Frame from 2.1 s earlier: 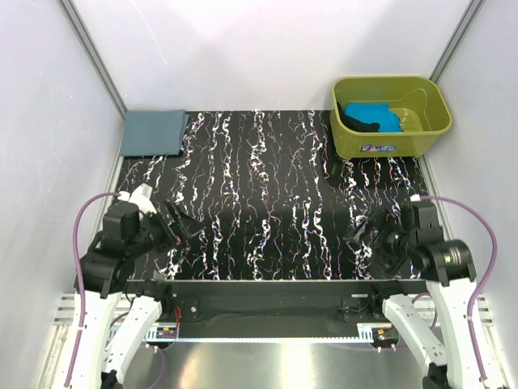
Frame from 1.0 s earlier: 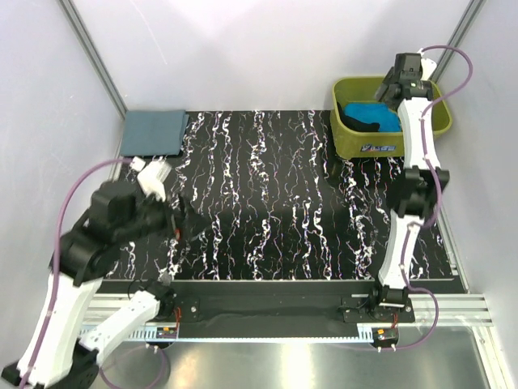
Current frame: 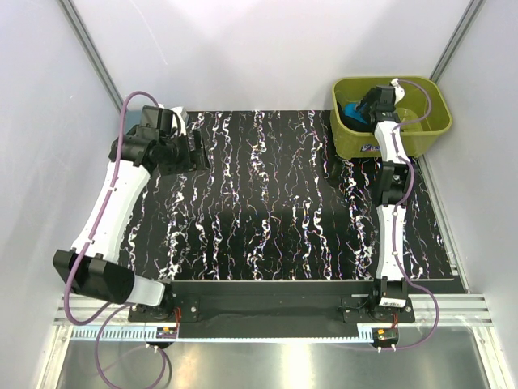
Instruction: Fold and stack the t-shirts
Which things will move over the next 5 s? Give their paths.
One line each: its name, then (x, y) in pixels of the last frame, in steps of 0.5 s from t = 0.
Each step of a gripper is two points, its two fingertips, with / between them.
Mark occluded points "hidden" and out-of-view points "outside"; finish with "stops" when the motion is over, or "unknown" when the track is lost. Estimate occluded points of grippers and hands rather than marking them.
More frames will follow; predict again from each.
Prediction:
black t-shirt with blue star print: (355, 122) (355, 122) (355, 122) (355, 122) (355, 122) (359, 116) (363, 107) (351, 90) (321, 63) (276, 159) (290, 236)
left gripper: (210, 166)/(194, 172) (213, 165)/(196, 170) (215, 165)/(197, 169) (215, 167)/(196, 172) (215, 169)/(195, 175) (213, 172)/(193, 178) (212, 175)/(192, 180) (211, 185)/(190, 193) (210, 202)/(188, 217) (217, 209)/(196, 223) (235, 221)/(218, 230)
right gripper: (356, 109)/(367, 119) (358, 109)/(368, 119) (361, 108)/(369, 119) (357, 110)/(368, 122) (350, 113)/(364, 126) (355, 103)/(365, 112) (366, 86)/(371, 92) (373, 60)/(377, 65) (377, 25)/(381, 32) (336, 93)/(342, 100) (318, 184)/(328, 189)

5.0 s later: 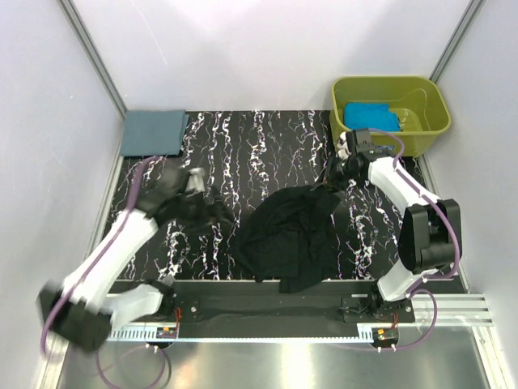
black t-shirt with blue star print: (290, 236) (290, 236) (290, 236) (278, 217) (276, 190) (315, 193) (369, 193) (374, 188) (362, 183) (363, 185) (358, 186)
left gripper: (234, 219)/(217, 229) (255, 243)/(233, 246) (241, 243)/(236, 245) (216, 213)/(211, 215) (185, 188)/(179, 195) (183, 201)/(174, 211) (240, 217)/(228, 221) (307, 212)/(293, 219) (362, 219)/(348, 232) (378, 211)/(367, 220) (355, 211)/(350, 215)
right gripper: (318, 183)/(327, 189) (321, 189)/(337, 198) (327, 195)/(332, 199) (346, 162)/(349, 166) (380, 128)/(383, 134) (403, 118)/(405, 126) (392, 99)/(394, 105) (378, 89)/(380, 95) (378, 82)/(381, 87) (383, 85)/(385, 90) (385, 90)/(387, 95)

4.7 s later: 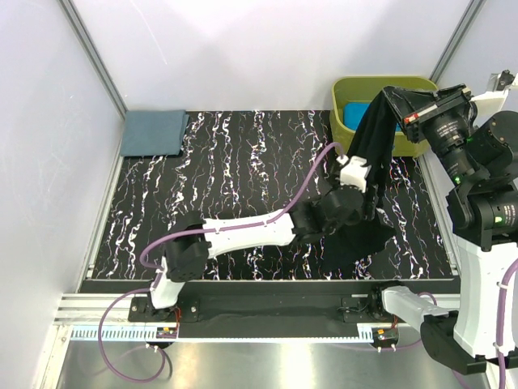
black t-shirt with blue star print: (363, 185) (355, 186) (355, 172) (340, 164) (265, 176) (268, 172) (269, 179) (270, 181) (270, 181) (269, 180) (261, 180)
left gripper: (376, 215)/(371, 219) (337, 208)/(333, 212) (295, 197)/(291, 201) (251, 184)/(248, 188) (213, 160)/(209, 163) (212, 155)/(203, 159) (219, 170)/(205, 176) (226, 180)/(212, 185) (225, 184)/(215, 189) (222, 185)/(216, 189) (191, 156)/(187, 160)
right gripper: (383, 88)/(385, 93) (386, 92)/(388, 96) (397, 62)/(399, 68) (386, 46)/(388, 53) (294, 83)/(297, 88) (292, 85)/(300, 94) (296, 100)/(309, 109) (299, 127)/(315, 133) (304, 160)/(319, 167) (308, 192)/(323, 198) (308, 205)/(325, 212)

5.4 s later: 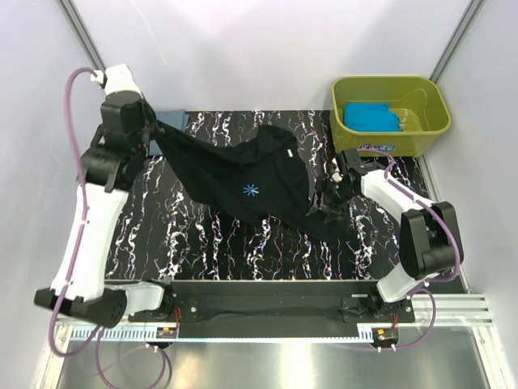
black t-shirt with blue star print: (252, 180) (244, 188) (243, 187) (243, 187) (243, 187) (243, 187) (243, 187) (243, 187) (241, 188) (239, 190) (237, 190)
left gripper: (161, 130)/(157, 133) (143, 140)/(133, 146) (193, 196)/(177, 205) (226, 227)/(206, 243) (224, 232)/(206, 247) (217, 237)/(203, 254) (219, 232)/(211, 251) (216, 232)/(212, 244) (203, 230)/(200, 237) (185, 224)/(181, 229) (170, 221)/(167, 226)
right gripper: (308, 214)/(326, 222) (305, 217)/(323, 225) (313, 220)/(327, 226) (318, 223)/(331, 228) (322, 224)/(334, 228) (322, 224)/(333, 229) (321, 224)/(332, 229) (321, 224)/(332, 229) (322, 225)/(334, 230) (325, 230)/(337, 238) (327, 236)/(338, 244)

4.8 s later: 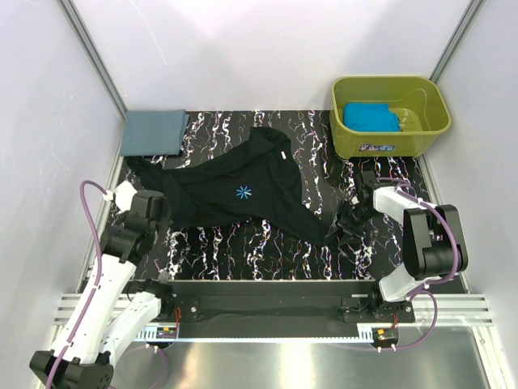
black t-shirt with blue star print: (237, 190) (236, 190) (235, 190) (239, 193) (237, 199) (236, 205) (233, 208) (234, 207) (246, 201) stops
left gripper: (171, 220)/(168, 225) (168, 221)/(165, 226) (160, 216)/(156, 221) (141, 211)/(138, 216) (134, 212)/(131, 217) (141, 217)/(137, 222) (153, 220)/(150, 225) (162, 210)/(159, 214) (170, 202)/(167, 207) (168, 209)/(164, 214) (168, 212)/(164, 217)
right gripper: (326, 237)/(339, 245) (328, 233)/(336, 242) (332, 232)/(338, 236) (331, 222)/(341, 226) (323, 236)/(330, 242) (316, 207)/(330, 213) (298, 207)/(310, 207) (299, 186)/(306, 186) (313, 171)/(320, 172) (332, 232)/(345, 240) (333, 253)/(346, 263)

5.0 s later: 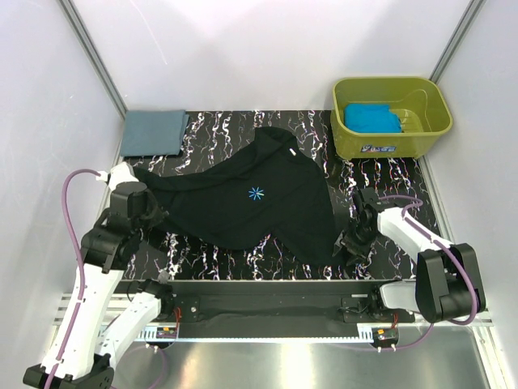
black t-shirt with blue star print: (247, 200) (247, 200) (247, 200) (246, 195) (243, 181) (240, 167) (241, 171) (285, 215) (259, 216) (247, 174) (229, 143)
left gripper: (168, 212)/(164, 217) (168, 212)/(165, 217) (169, 211)/(166, 216) (165, 205)/(161, 210) (152, 190)/(149, 195) (140, 175)/(137, 179) (93, 171)/(89, 176) (48, 189)/(45, 195) (149, 163)/(146, 168) (152, 134)/(149, 139) (122, 110)/(118, 115)
right gripper: (333, 254)/(346, 264) (334, 254)/(346, 264) (334, 254)/(345, 264) (339, 235)/(344, 241) (347, 181)/(351, 186) (356, 127)/(359, 132) (398, 80)/(401, 87) outside (343, 71)/(346, 76) (328, 51)/(330, 55) (353, 31)/(355, 36)

